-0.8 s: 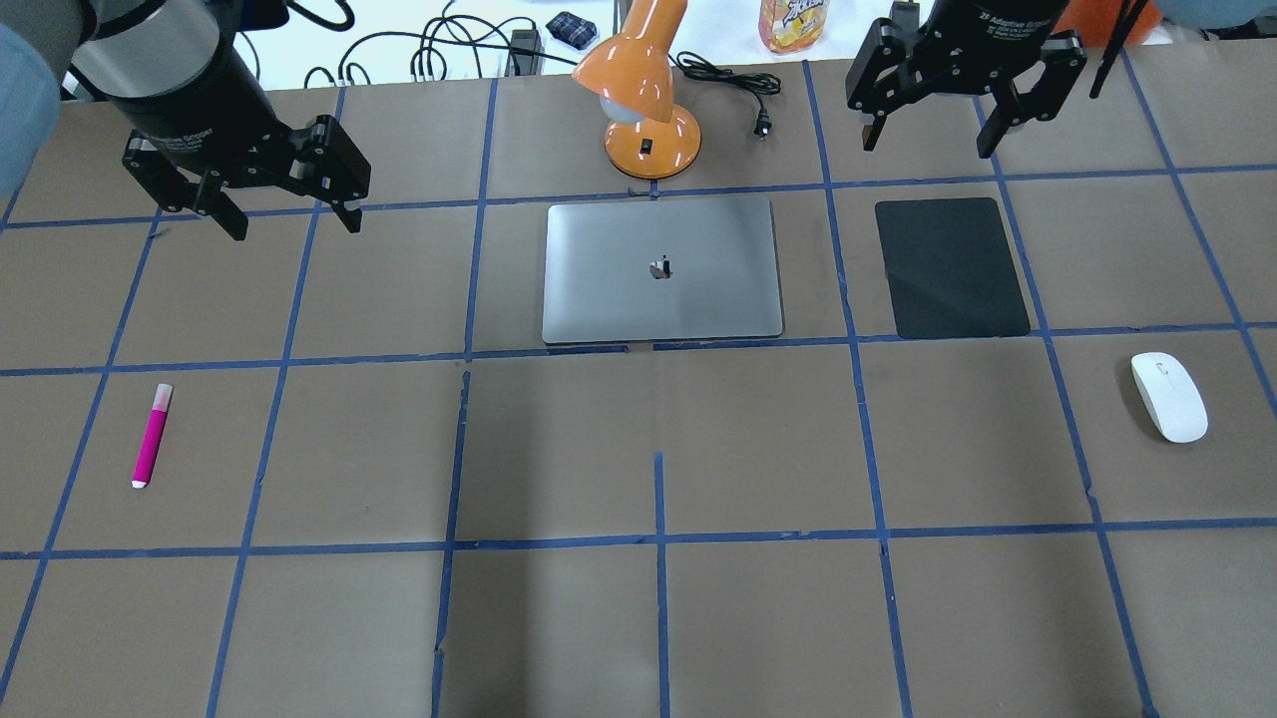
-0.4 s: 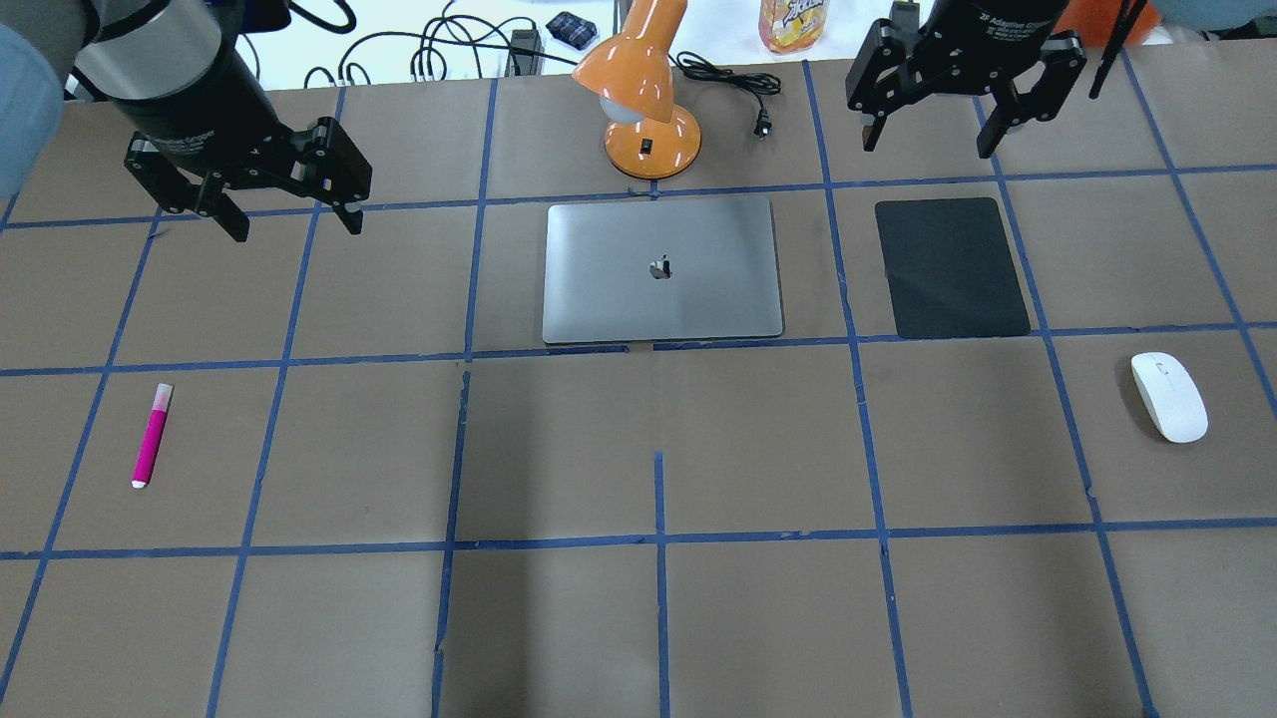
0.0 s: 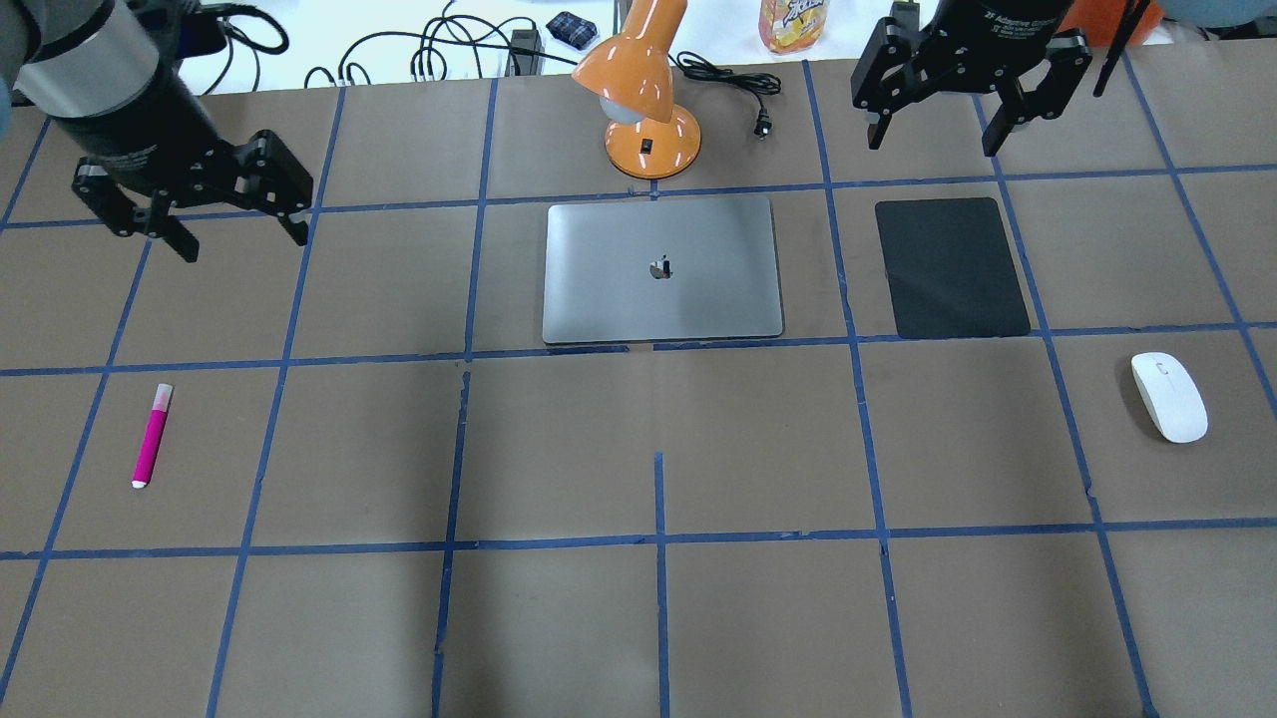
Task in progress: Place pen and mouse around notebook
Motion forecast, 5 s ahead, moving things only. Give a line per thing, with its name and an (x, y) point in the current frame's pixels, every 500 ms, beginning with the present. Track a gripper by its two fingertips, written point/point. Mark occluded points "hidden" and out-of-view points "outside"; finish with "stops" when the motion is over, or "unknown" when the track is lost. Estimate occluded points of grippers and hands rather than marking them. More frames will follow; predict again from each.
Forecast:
pink pen: (152, 435) (152, 435) (152, 435) (152, 435) (150, 435) (151, 431) (202, 413) (331, 406) (502, 415) (583, 420) (617, 426)
white computer mouse: (1169, 397) (1169, 397) (1169, 397) (1169, 397) (1169, 397) (1169, 397) (1172, 398) (1184, 389) (1169, 302) (1109, 263) (1034, 256)
robot's left gripper: (196, 258)/(296, 242) (119, 345)/(201, 328) (120, 402)/(193, 393) (114, 423)/(182, 417) (139, 429)/(170, 426) (146, 425)/(158, 424) (195, 406)/(208, 403) (336, 403)/(349, 396) (496, 424)/(505, 413) (607, 423)/(612, 410) (650, 421)/(652, 409)
robot's right gripper: (878, 142)/(984, 149) (1016, 129)/(1124, 125) (1187, 215)/outside (1164, 324)/(1235, 303) (1135, 371)/(1199, 351) (1129, 378)/(1195, 364) (1128, 386)/(1194, 376) (1149, 386)/(1195, 378) (1156, 297)/(1205, 291) (1023, 236)/(1072, 236) (949, 231)/(994, 232)

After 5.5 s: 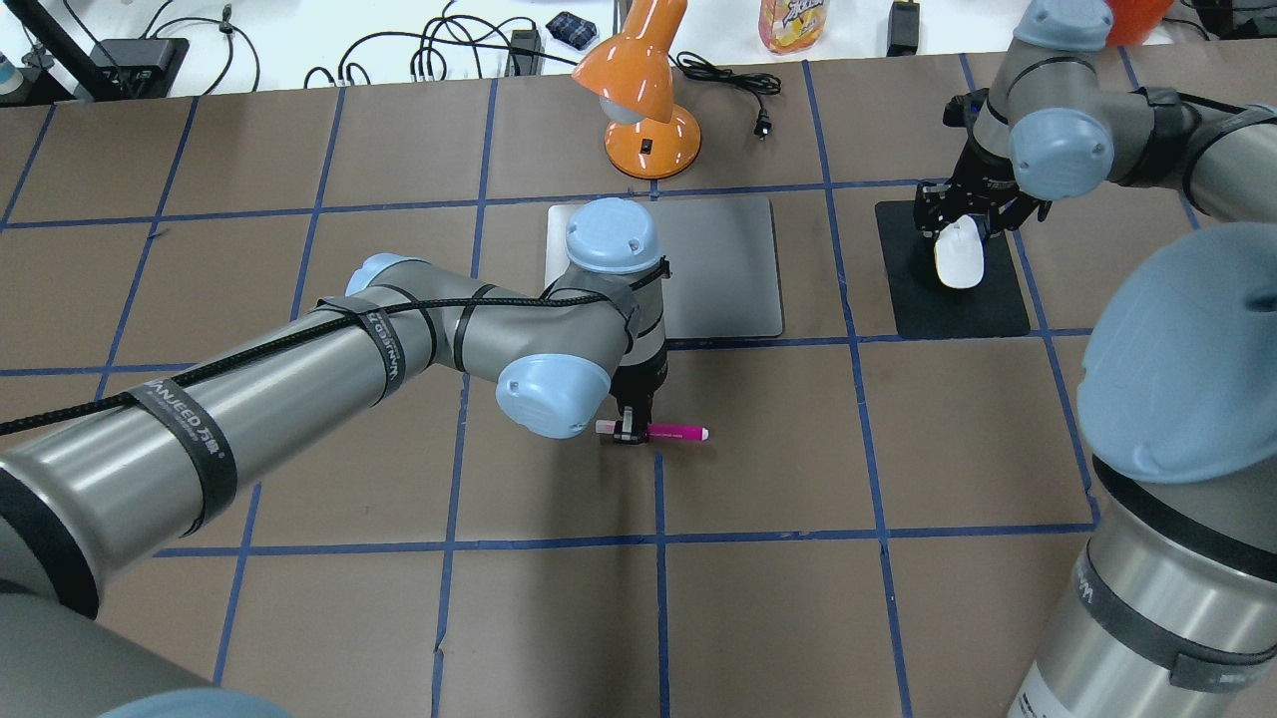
robot's left gripper: (641, 438)/(643, 426) (619, 428)/(630, 384) (540, 376)/(580, 319) (344, 323)/(432, 291) (230, 277)/(330, 278) (251, 235)/(352, 236) (271, 216)/(371, 217) stops
robot's right gripper: (931, 245)/(975, 246) (914, 233)/(981, 234) (890, 192)/(964, 193) (871, 163)/(961, 173) (864, 177)/(967, 185) (862, 179)/(969, 179) (847, 155)/(952, 161) (846, 155)/(951, 161) (843, 152)/(948, 157) (841, 144)/(946, 150) (840, 140)/(944, 147)

